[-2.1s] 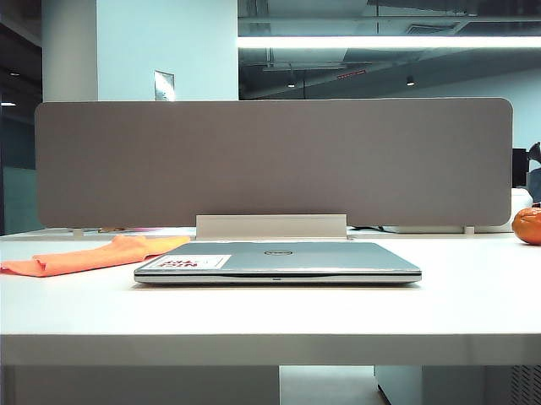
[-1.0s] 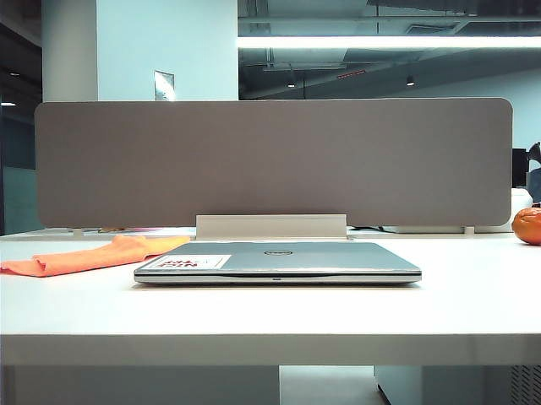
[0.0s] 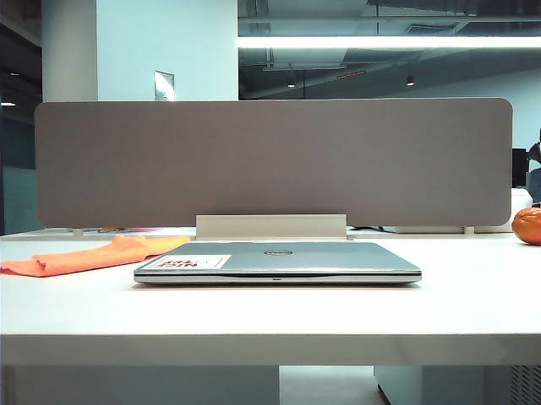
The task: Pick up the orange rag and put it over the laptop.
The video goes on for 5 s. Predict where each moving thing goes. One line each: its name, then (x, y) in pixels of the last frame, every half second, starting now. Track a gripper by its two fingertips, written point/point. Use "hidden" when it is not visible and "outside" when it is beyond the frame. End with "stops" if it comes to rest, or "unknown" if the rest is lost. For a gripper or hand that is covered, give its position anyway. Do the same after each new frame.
robot's left gripper: outside outside outside outside (6, 66)/(10, 65) (57, 115)/(60, 115) (78, 164)/(81, 164) (50, 241)/(88, 236) (63, 250)/(99, 253) (63, 263)/(82, 266) (73, 265)/(77, 266)

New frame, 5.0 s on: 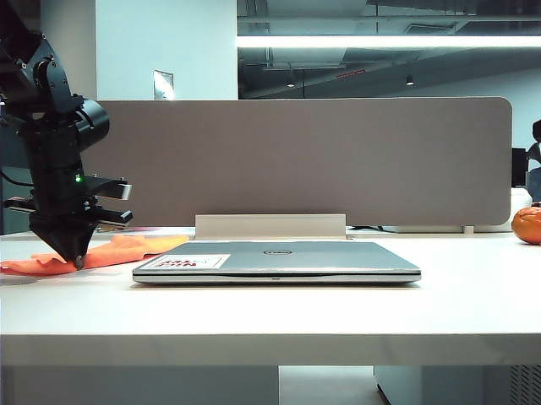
orange rag: (93, 256) (131, 214) (182, 170) (228, 158) (256, 191) (283, 195) (275, 212) (265, 234) (258, 242) stops
robot's left gripper: (73, 265)/(77, 266) (125, 169)/(128, 170) (176, 93)/(178, 93) (209, 71)/(212, 71) (263, 133)/(265, 133) (297, 136)/(301, 136) (275, 165)/(278, 164) (249, 201)/(288, 202) (249, 181)/(295, 181) (228, 108)/(231, 108) (146, 48)/(150, 48)
robot's right gripper: (539, 141)/(539, 141) outside outside outside outside outside outside outside outside outside outside

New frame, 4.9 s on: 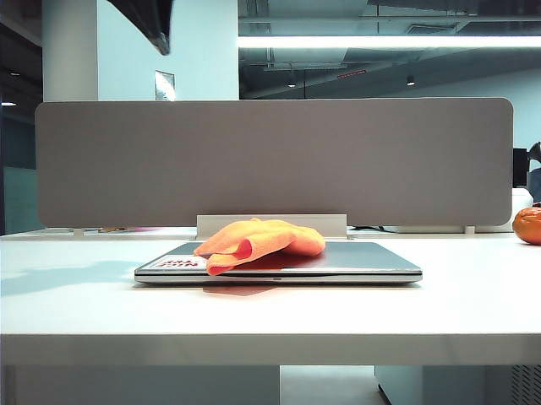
robot's left gripper: (162, 52)/(165, 52) (103, 24)/(106, 24) (52, 12)/(55, 11) outside outside outside outside outside outside outside outside

